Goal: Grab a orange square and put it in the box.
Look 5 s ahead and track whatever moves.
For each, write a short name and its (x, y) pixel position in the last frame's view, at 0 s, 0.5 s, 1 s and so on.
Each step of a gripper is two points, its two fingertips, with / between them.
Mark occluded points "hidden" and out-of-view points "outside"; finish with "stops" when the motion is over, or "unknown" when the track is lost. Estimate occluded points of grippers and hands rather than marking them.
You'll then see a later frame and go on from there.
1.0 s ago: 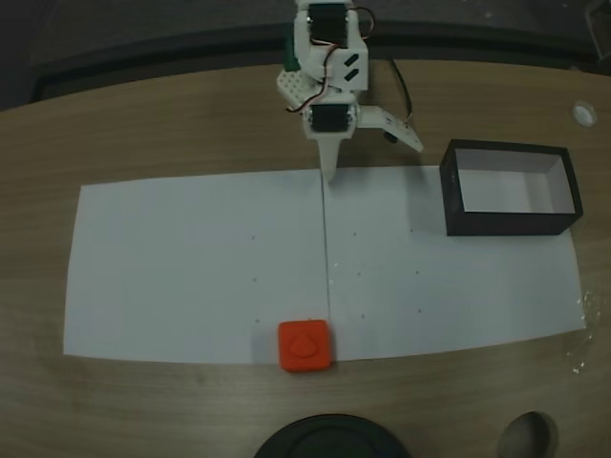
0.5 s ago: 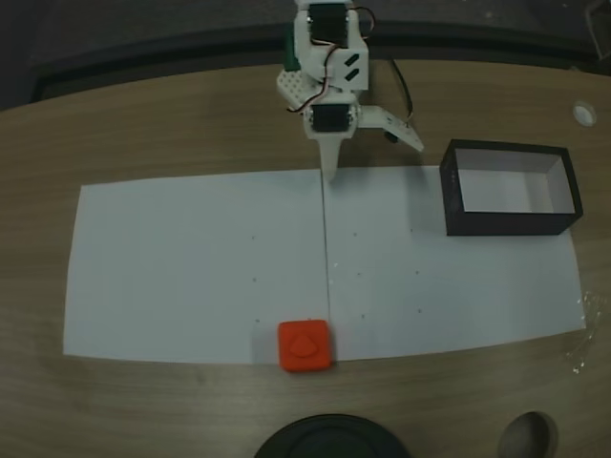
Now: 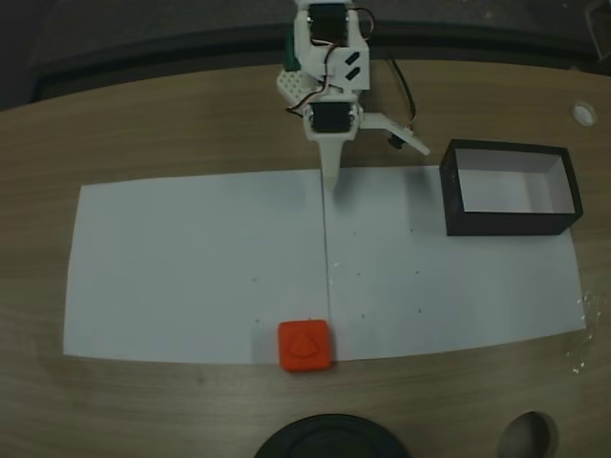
orange cube: (305, 345) (305, 345) (305, 345) (305, 345) (305, 345) (305, 345) (352, 326) (477, 234) (545, 106) (541, 135) (535, 150)
gripper: (334, 199)/(334, 199) (341, 107)/(342, 107) (344, 36)/(346, 88) (331, 285)/(332, 270) (329, 349)/(331, 305) (314, 364)/(318, 321) (316, 367)/(317, 347) (576, 164)/(554, 164) (581, 102)/(563, 103) (579, 129)/(562, 130) (566, 150)/(549, 149)

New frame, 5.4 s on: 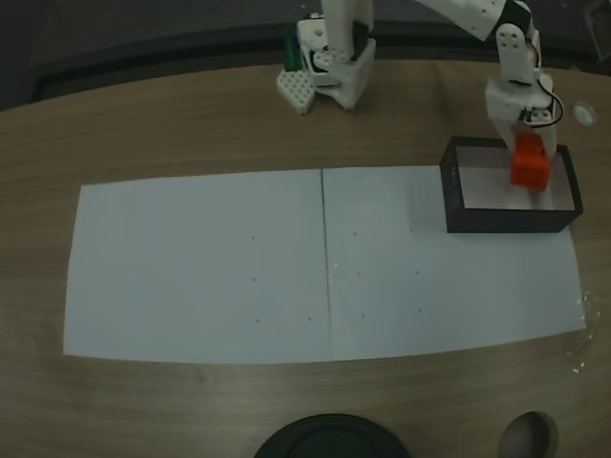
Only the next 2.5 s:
orange cube: (530, 162) (525, 171) (520, 180) stops
gripper: (569, 153)/(552, 153) (559, 166)/(528, 163) (569, 162)/(567, 162) outside (300, 27)/(300, 27) (338, 178)/(338, 178)

